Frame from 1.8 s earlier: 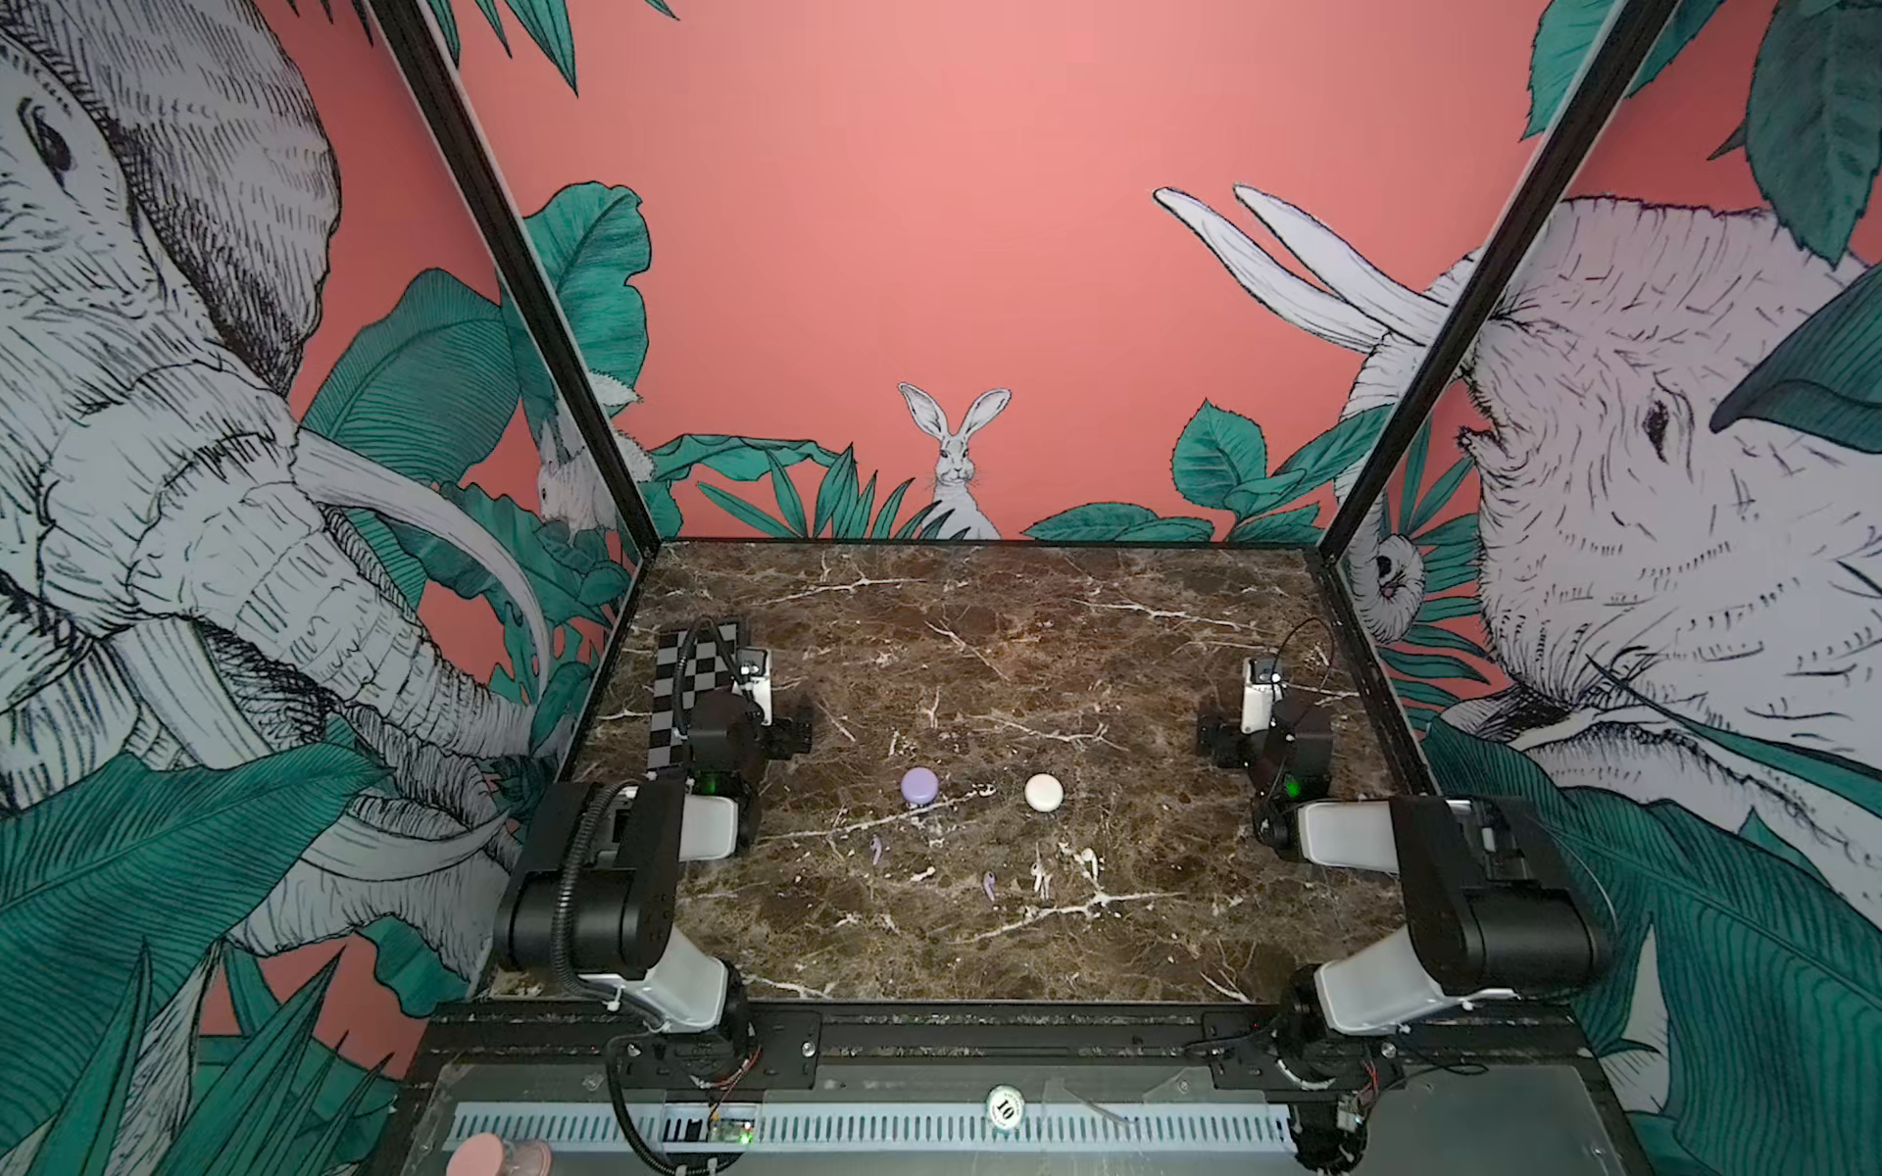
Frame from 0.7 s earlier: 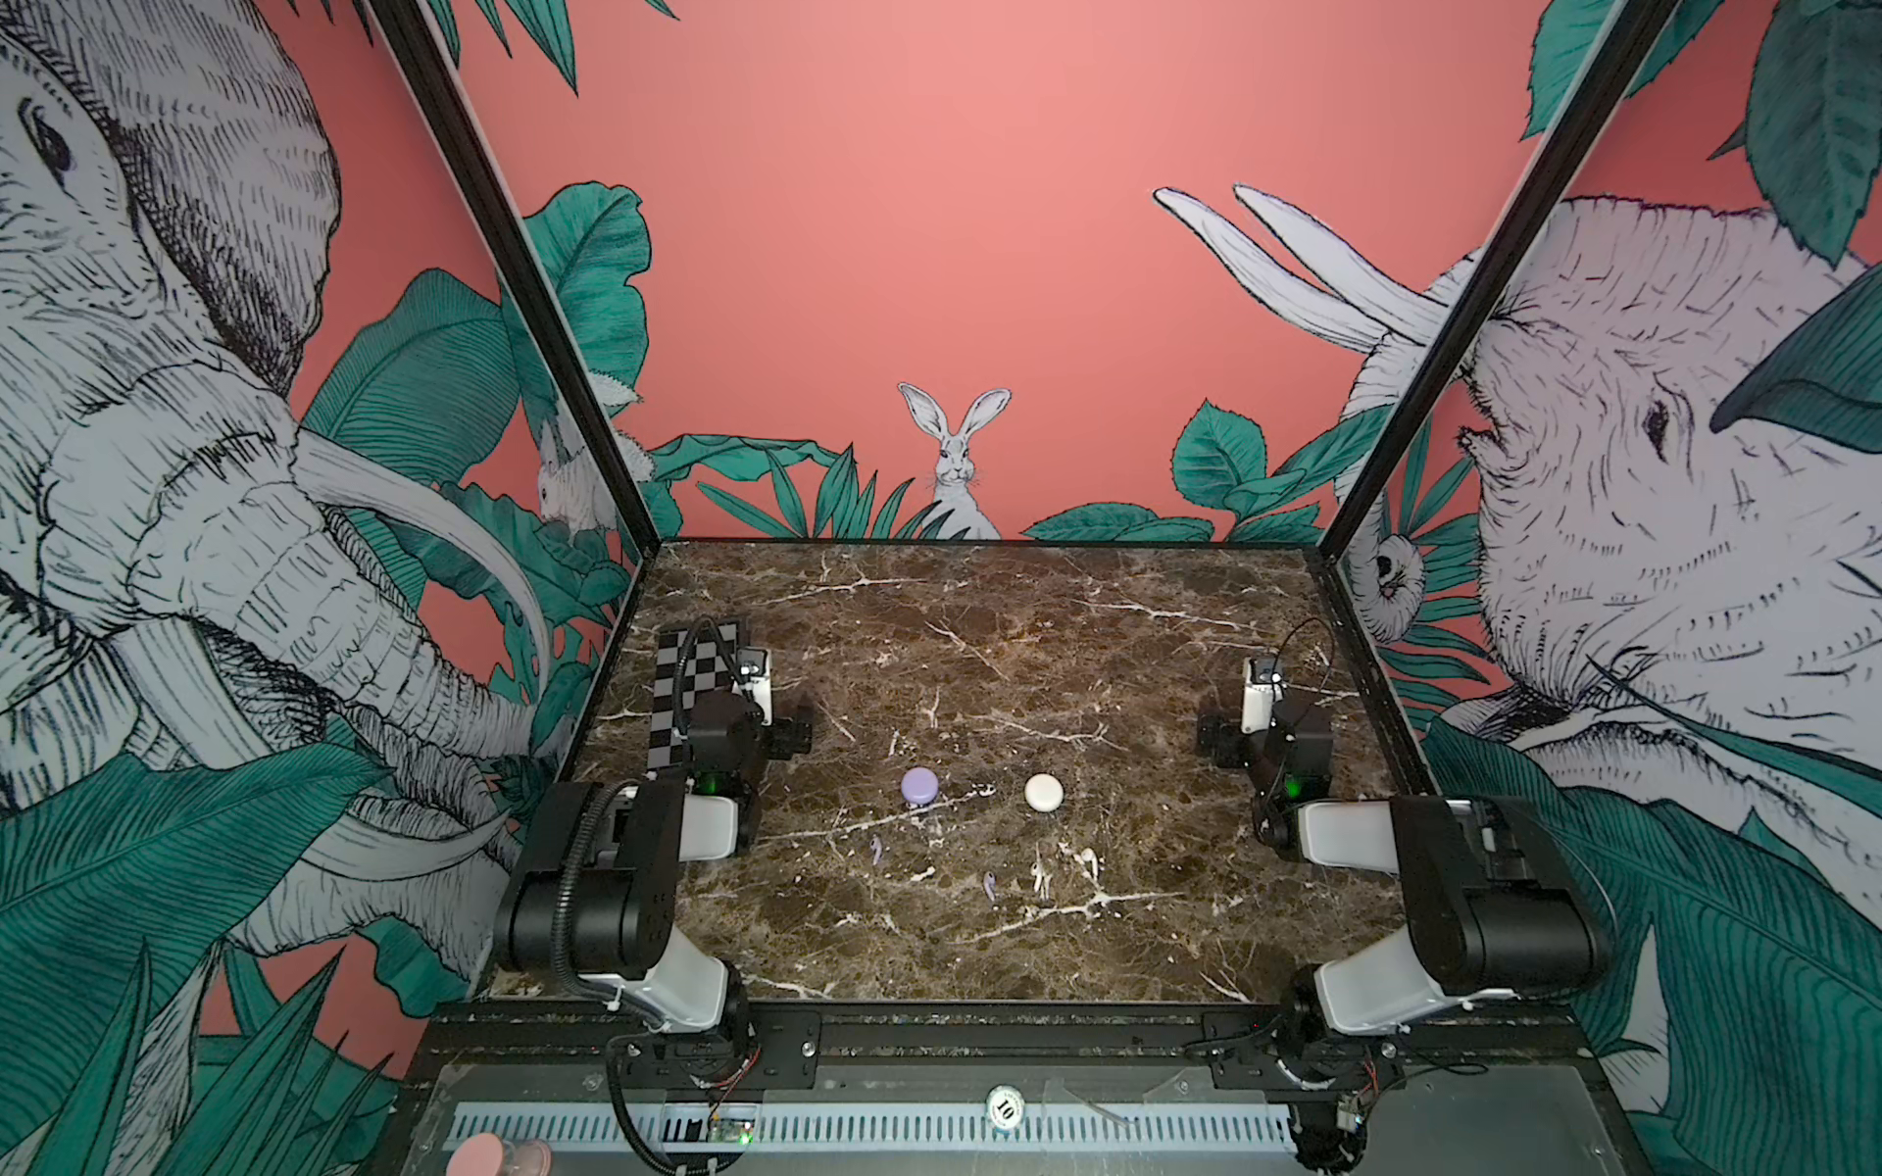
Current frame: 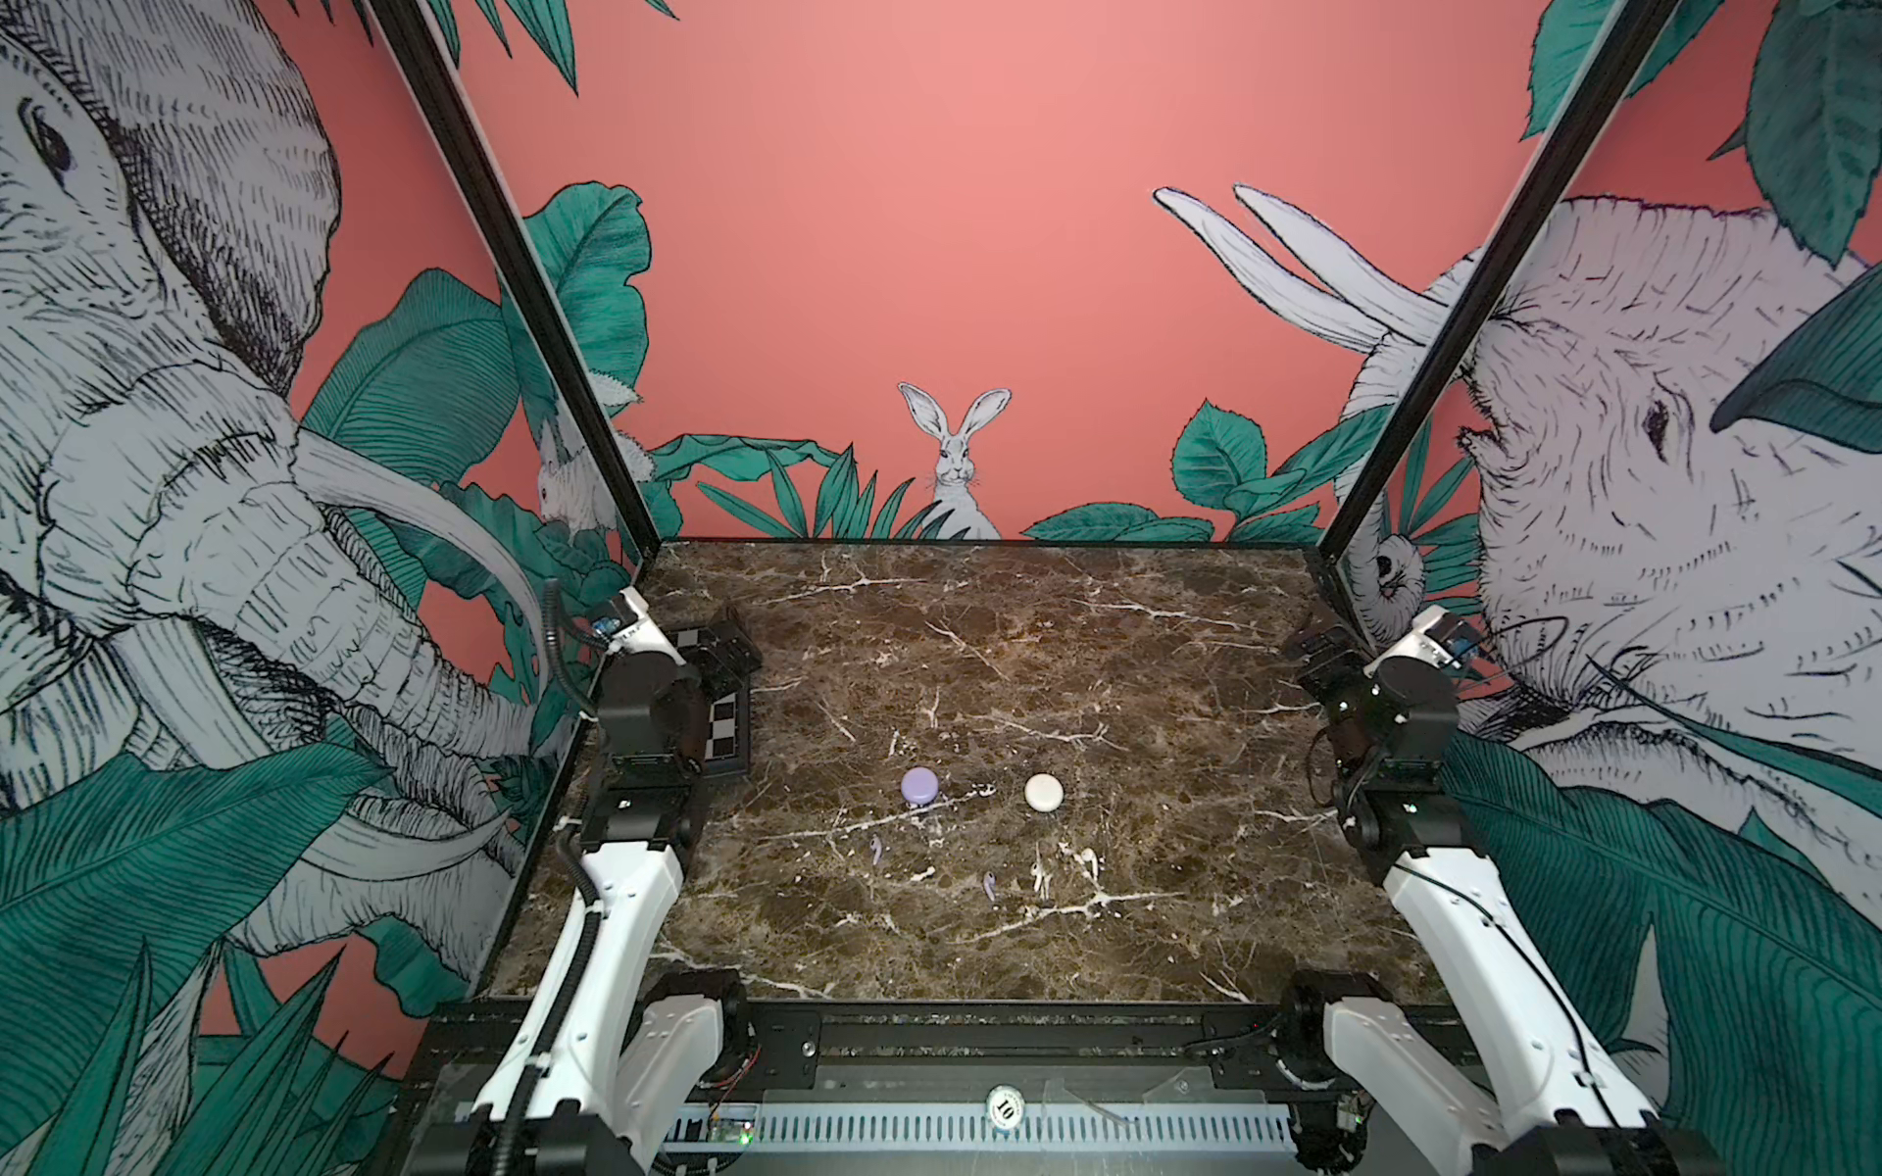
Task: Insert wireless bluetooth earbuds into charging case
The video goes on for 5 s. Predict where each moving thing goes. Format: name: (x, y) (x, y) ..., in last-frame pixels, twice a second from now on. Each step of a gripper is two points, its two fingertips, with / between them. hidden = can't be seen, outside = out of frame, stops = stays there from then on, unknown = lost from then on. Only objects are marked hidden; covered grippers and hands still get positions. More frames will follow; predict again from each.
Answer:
robot's left gripper: (659, 643)/(730, 606) (771, 748)/(836, 717) (823, 807)/(898, 799) (865, 792)/(938, 797) (881, 792)/(945, 802) (890, 788)/(942, 797) (898, 791)/(940, 797) (902, 789)/(936, 795) (905, 778)/(939, 789) (911, 794)/(941, 818) (933, 796)/(960, 825)
robot's right gripper: (1308, 607)/(1364, 655) (1191, 675)/(1253, 708) (1147, 756)/(1219, 766) (1128, 773)/(1203, 771) (1127, 769)/(1202, 766) (1127, 773)/(1202, 768) (1128, 773)/(1202, 768) (1120, 780)/(1192, 774) (1072, 775)/(1132, 769) (1024, 763)/(1053, 769) (969, 796)/(991, 801)

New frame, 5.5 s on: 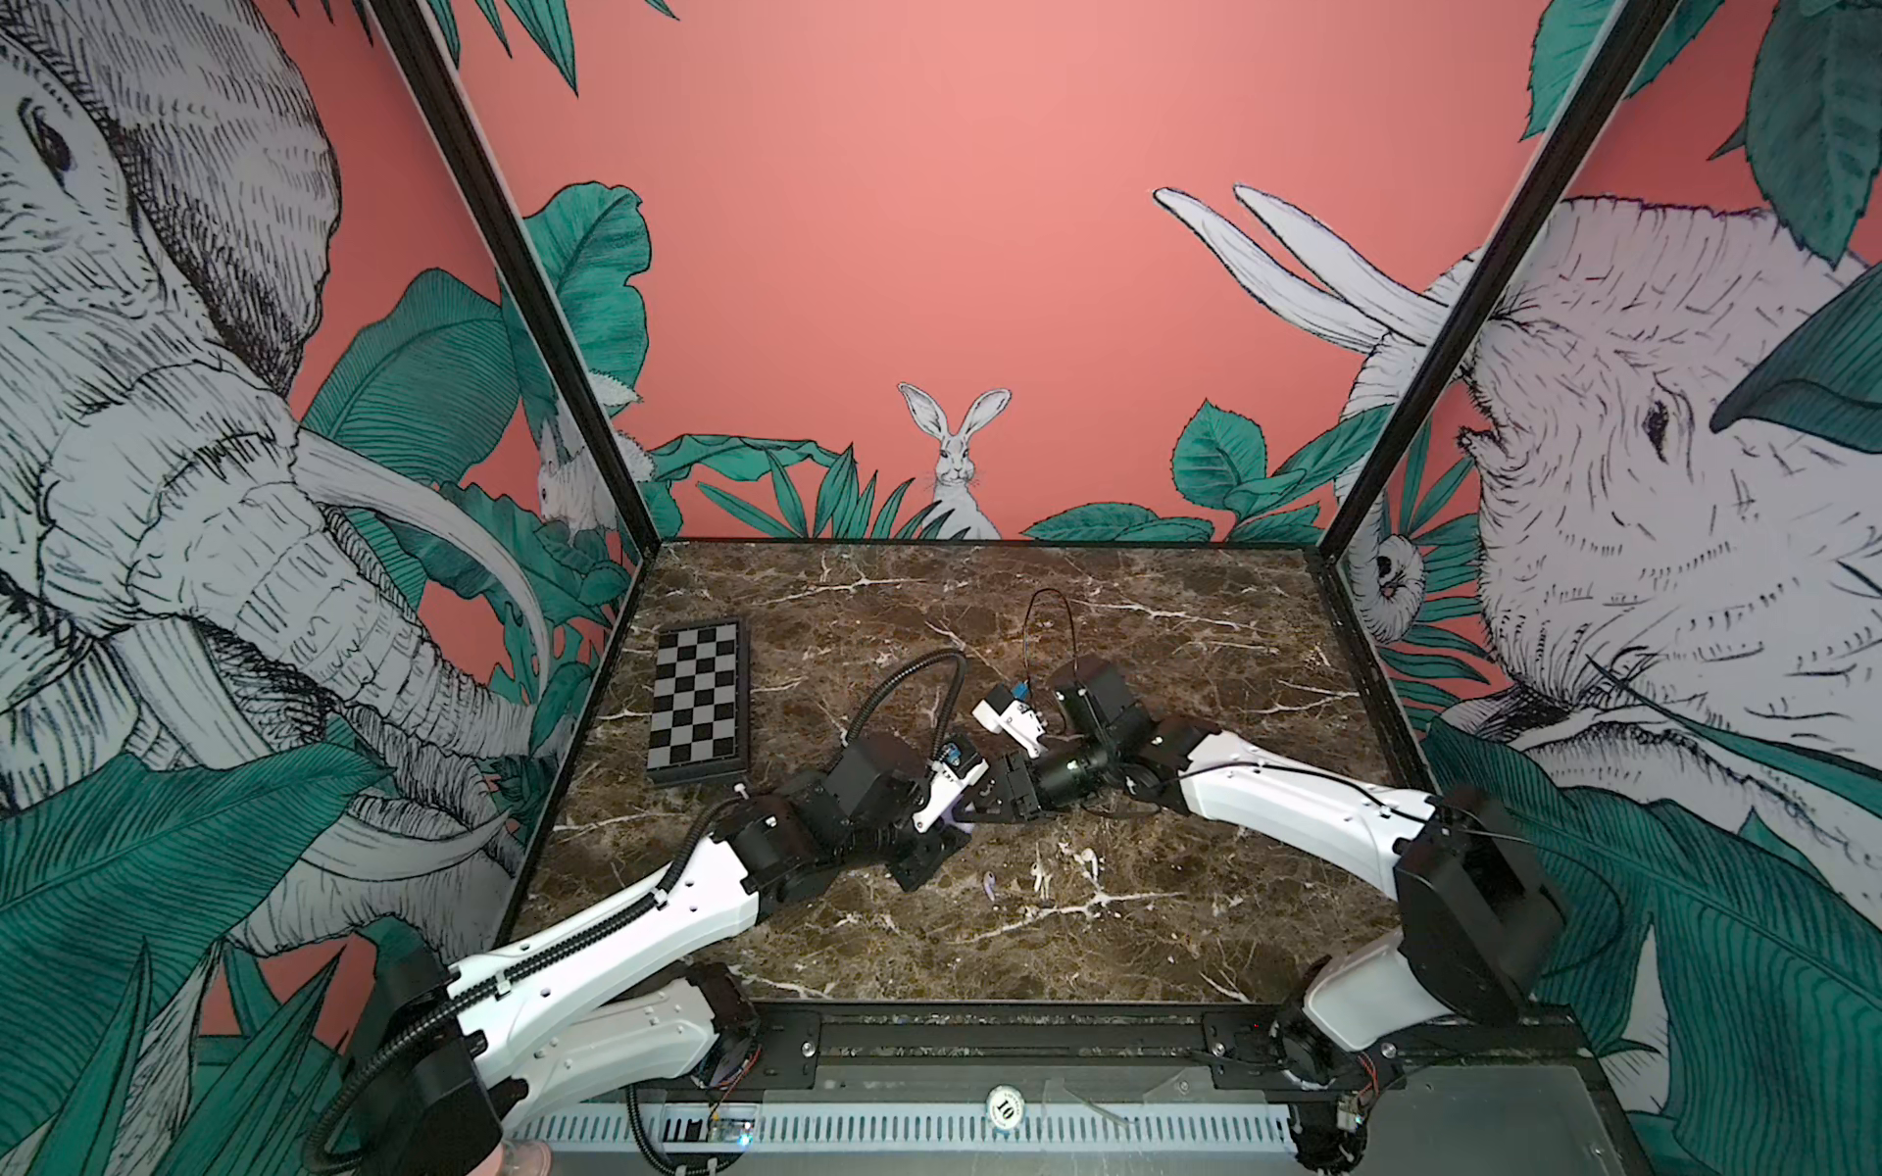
purple round charging case: (962, 811) (959, 820) (959, 822) (959, 823) (981, 800) (1004, 793) (1012, 825) (1009, 868) (998, 860) stops
robot's left gripper: (942, 808)/(966, 840) (944, 810)/(967, 844) (943, 810)/(966, 844) (938, 801)/(972, 851) (927, 769)/(978, 842) (970, 840)/(994, 873) (983, 845)/(996, 876) (968, 850)/(979, 888) (981, 858)/(987, 880) (984, 862)/(988, 876) (986, 873)/(988, 883)
robot's right gripper: (955, 818)/(973, 819) (954, 823)/(970, 823) (957, 827)/(964, 828) (956, 827)/(962, 828) (983, 812)/(989, 811) (1021, 800)/(1023, 796) (1023, 833)/(1023, 827) (1024, 877)/(1023, 870) (1011, 874)/(1011, 865) stops

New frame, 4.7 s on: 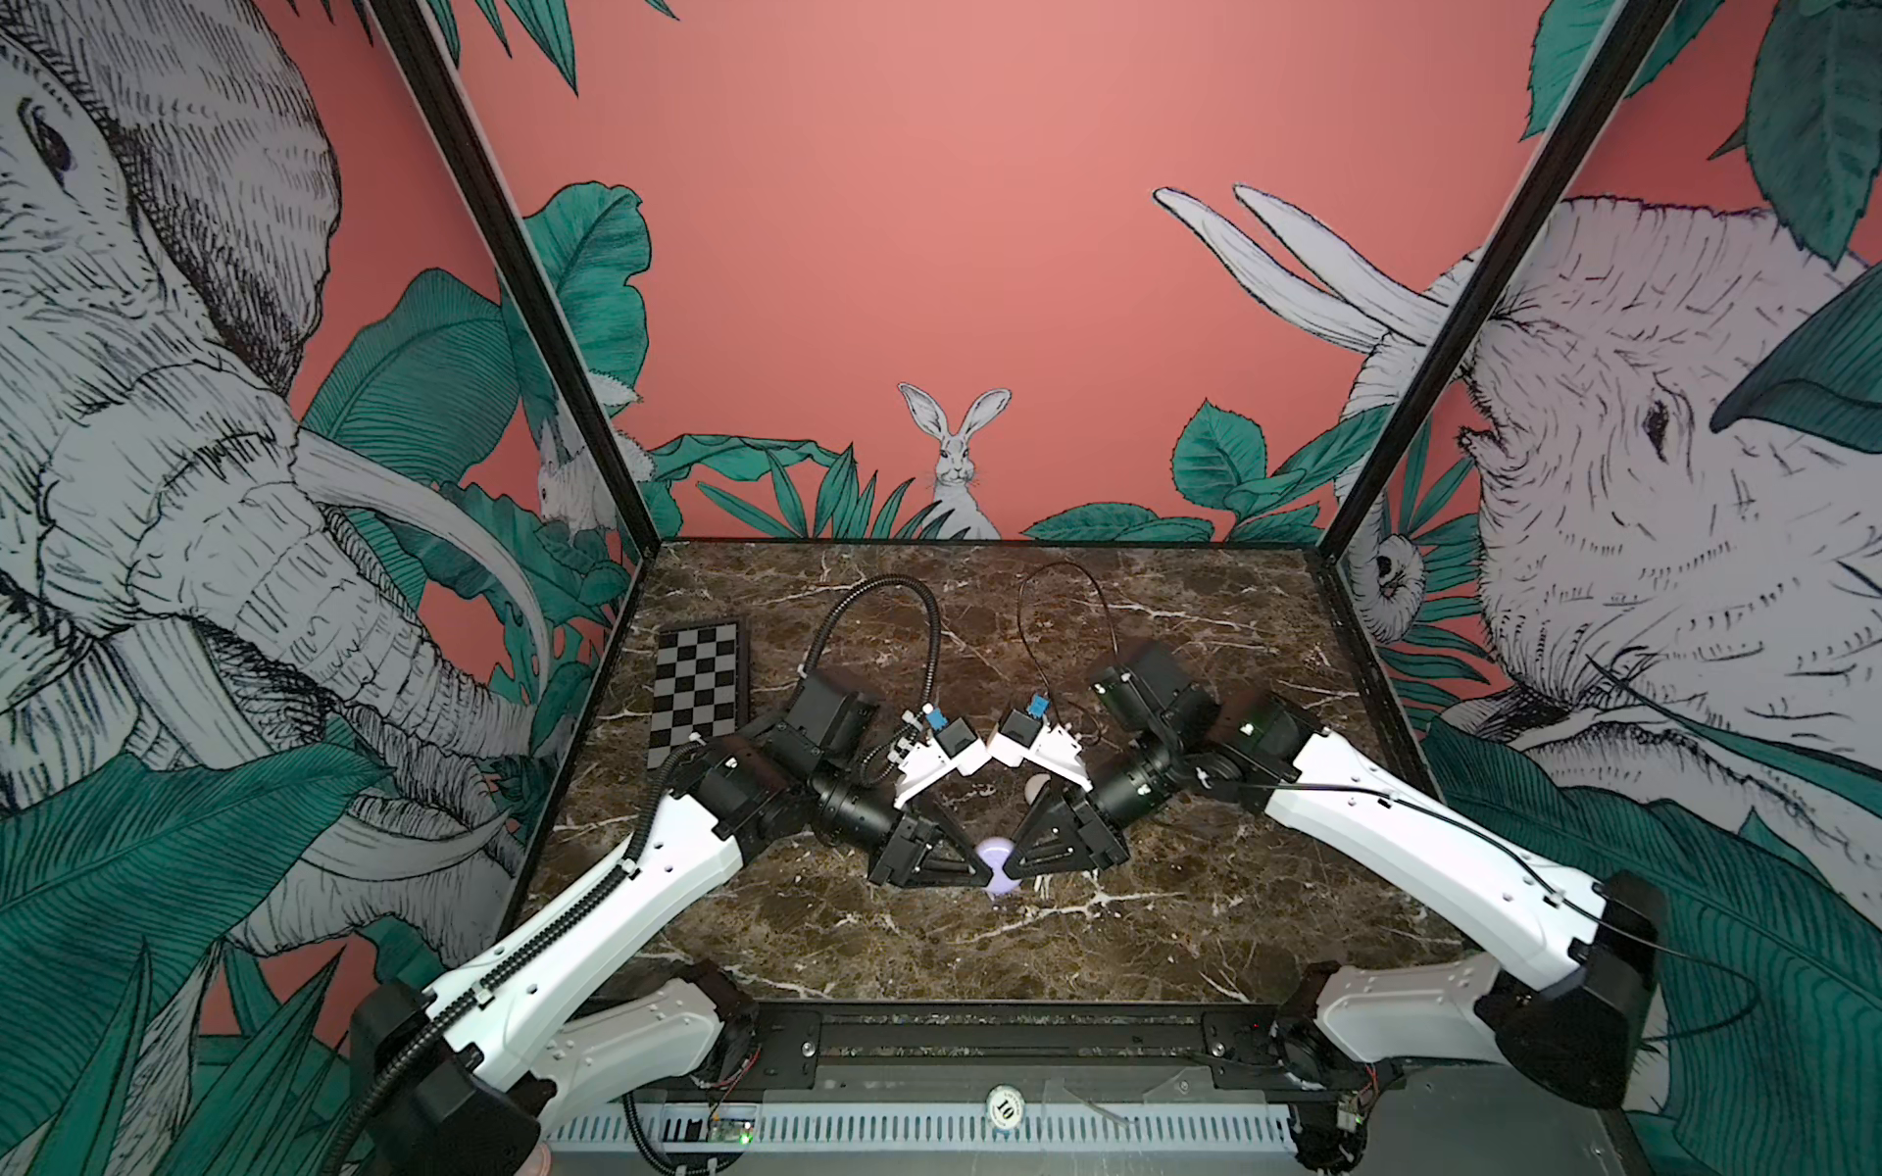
purple round charging case: (997, 861) (994, 856) (980, 845) (982, 856) (982, 859) (979, 864) (979, 861) (933, 834) (893, 830) (885, 841) (891, 847)
robot's left gripper: (986, 870)/(989, 881) (982, 866)/(986, 876) (969, 847)/(973, 861) (972, 859)/(976, 875) (971, 862)/(973, 879) (969, 868)/(971, 884) (970, 872)/(972, 889) (936, 844)/(941, 864) (869, 836)/(879, 856) (879, 847)/(888, 867) (885, 853)/(893, 873)
robot's right gripper: (1007, 874)/(1007, 865) (1006, 880)/(1007, 850) (1028, 855)/(1041, 794) (1003, 859)/(1033, 773) (995, 878)/(1025, 784) (992, 864)/(1027, 772) (995, 837)/(1035, 746) (1027, 785)/(1087, 700) (991, 796)/(1055, 764) (967, 861)/(1010, 852) (972, 879)/(1002, 873)

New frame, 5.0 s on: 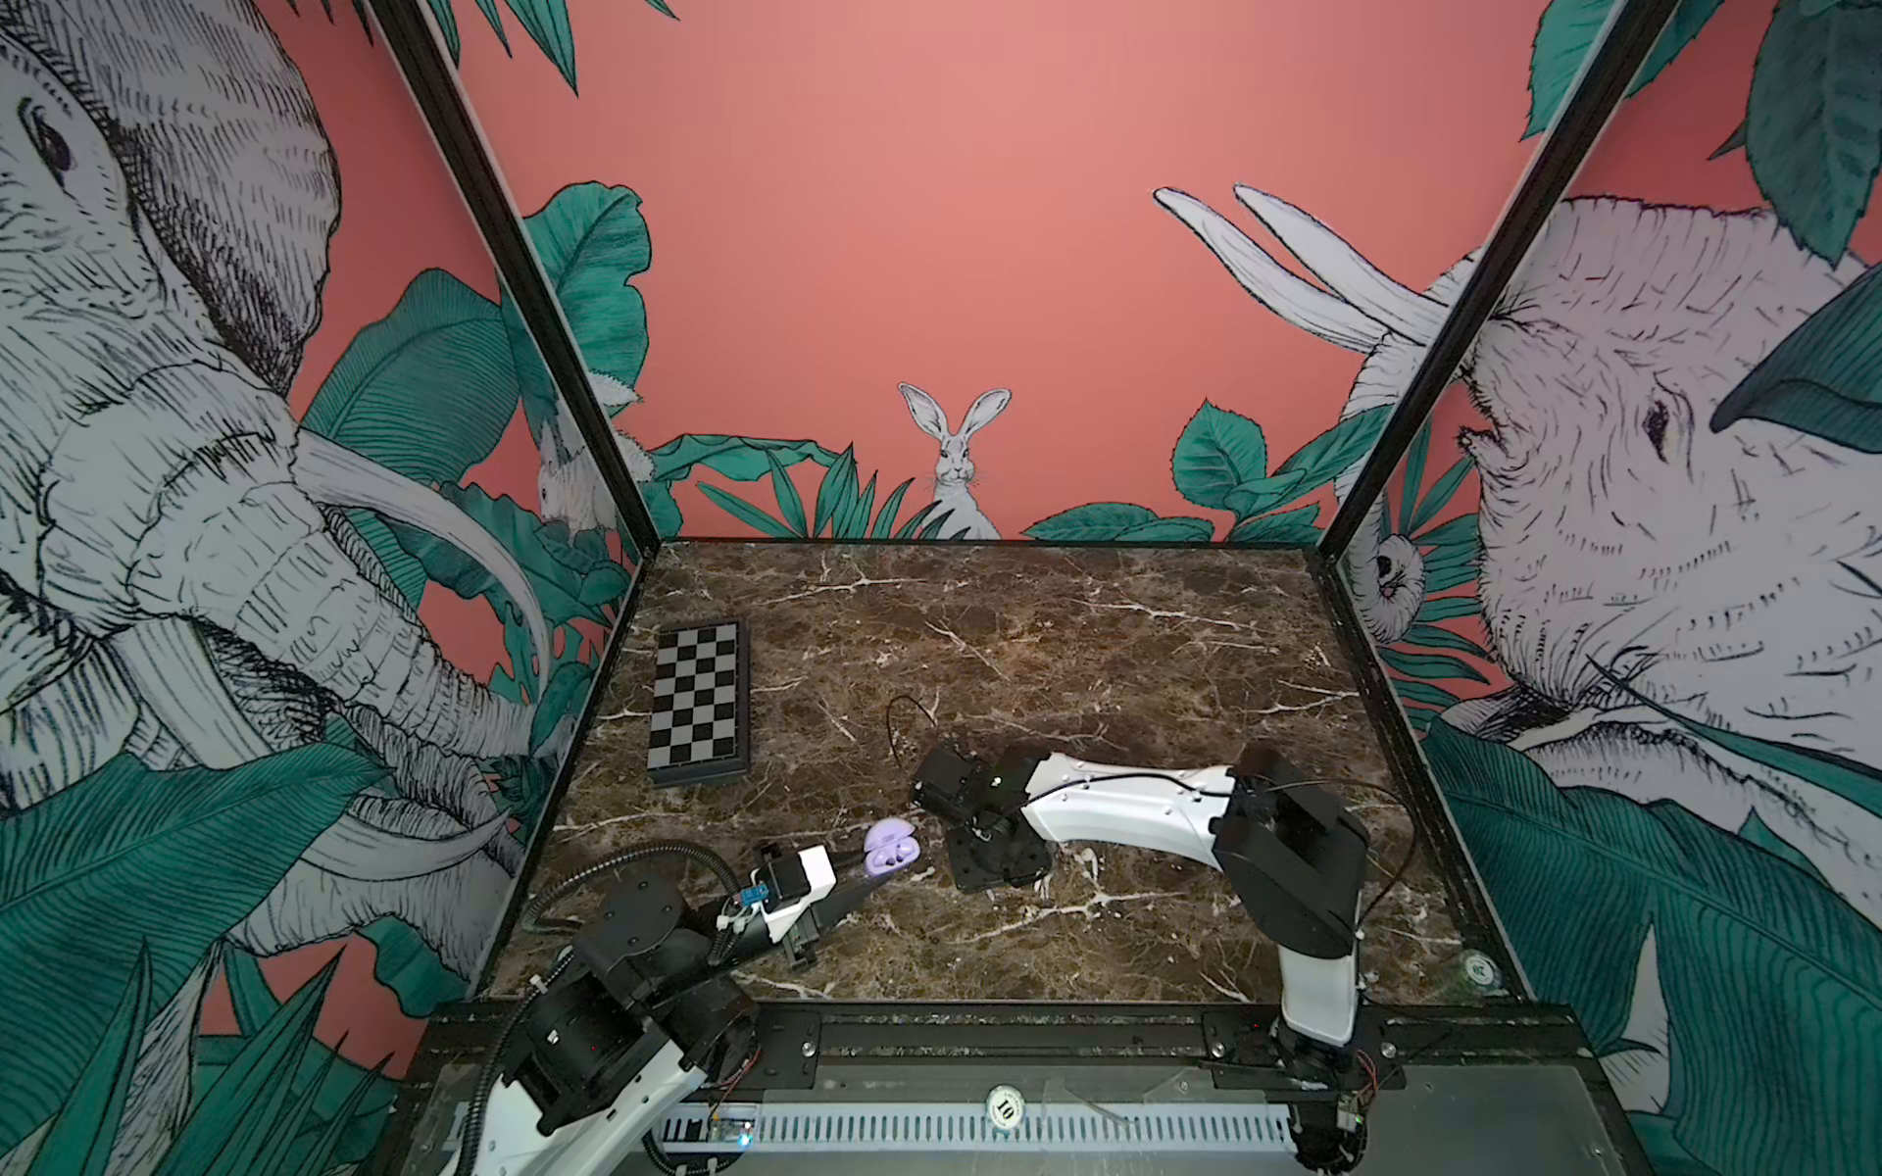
purple round charging case: (891, 847) (894, 847) (895, 850) (897, 850) (897, 850) (899, 850) (902, 846) (900, 832) (896, 814) (892, 795) (873, 785)
robot's left gripper: (885, 853)/(893, 873) (887, 854)/(895, 875) (890, 855)/(897, 876) (890, 856)/(898, 876) (891, 856)/(898, 877) (893, 856)/(901, 876) (896, 853)/(903, 873) (899, 844)/(906, 863) (906, 832)/(914, 850) (886, 803)/(897, 820) (868, 795)/(880, 811)
robot's right gripper: (972, 879)/(1002, 873) (979, 880)/(997, 876) (980, 881)/(998, 878) (981, 884)/(995, 881) (984, 886)/(996, 884) (985, 884)/(997, 882) (970, 859)/(981, 858) (973, 820)/(985, 819) (982, 786)/(995, 784) (1008, 795)/(1038, 789) (1004, 872)/(1032, 853)

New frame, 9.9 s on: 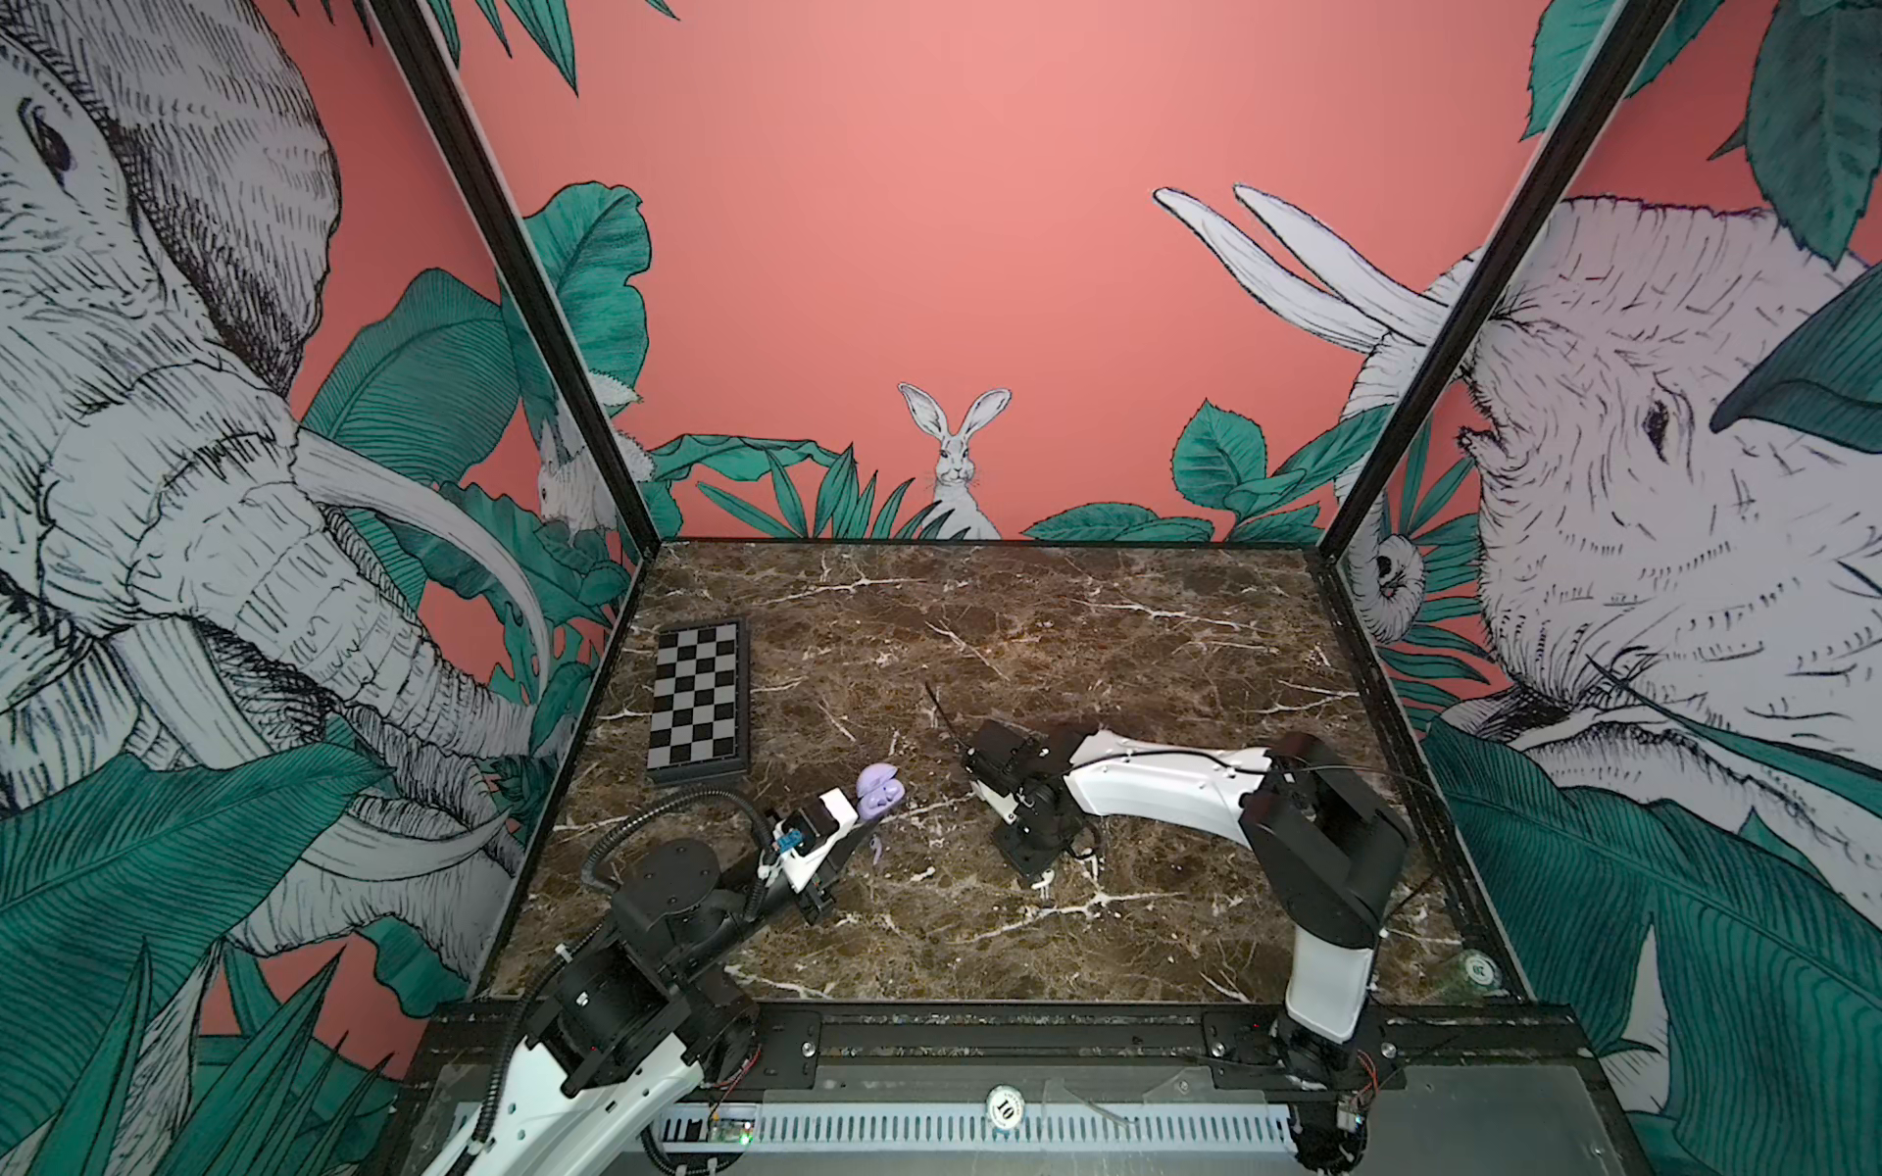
purple round charging case: (879, 788) (881, 790) (886, 793) (891, 794) (900, 791) (912, 744) stops
small purple earbud: hidden hidden hidden hidden hidden (985, 753) (967, 726) (951, 724) (939, 725) stops
robot's left gripper: (872, 799)/(884, 816) (873, 801)/(885, 817) (878, 803)/(888, 820) (881, 804)/(892, 821) (892, 800)/(902, 816) (905, 755)/(918, 770) (925, 749)/(938, 762) stops
robot's right gripper: (1028, 858)/(1035, 852) (1013, 841)/(1020, 838) (1011, 836)/(1018, 834) (1008, 809)/(1014, 808) (1005, 776)/(1011, 775) (985, 751)/(990, 749) (965, 720)/(971, 718) (951, 715)/(957, 712) (935, 728)/(941, 725) stops

